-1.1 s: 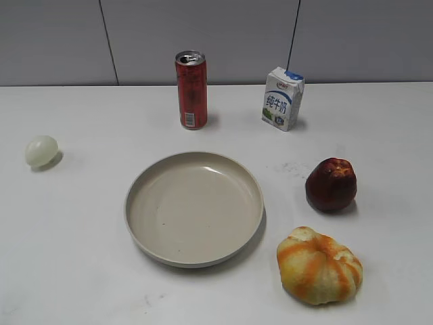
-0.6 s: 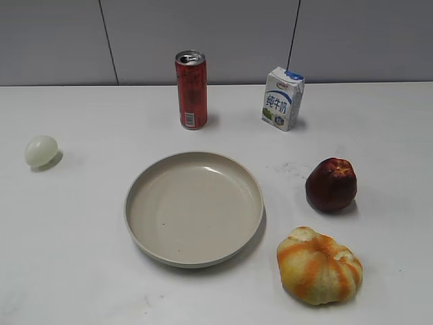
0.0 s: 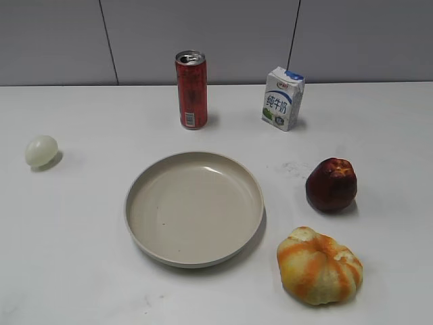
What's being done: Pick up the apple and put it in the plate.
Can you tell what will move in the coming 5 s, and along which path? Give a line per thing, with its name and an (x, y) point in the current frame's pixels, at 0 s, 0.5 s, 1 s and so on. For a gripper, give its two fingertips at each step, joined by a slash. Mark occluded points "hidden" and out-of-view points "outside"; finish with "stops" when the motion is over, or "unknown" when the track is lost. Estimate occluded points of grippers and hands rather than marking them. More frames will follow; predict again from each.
dark red apple: (331, 185) (331, 185) (332, 186) (334, 188) (318, 171) (214, 163) (199, 209) stops
robot's right gripper: outside (426, 85)/outside (332, 144)/(368, 141) (319, 172)/(352, 171) (304, 153)/(335, 153) (195, 143)/(226, 133) (176, 200)/(206, 183) (154, 137)/(194, 120) (271, 40)/(324, 22) outside outside

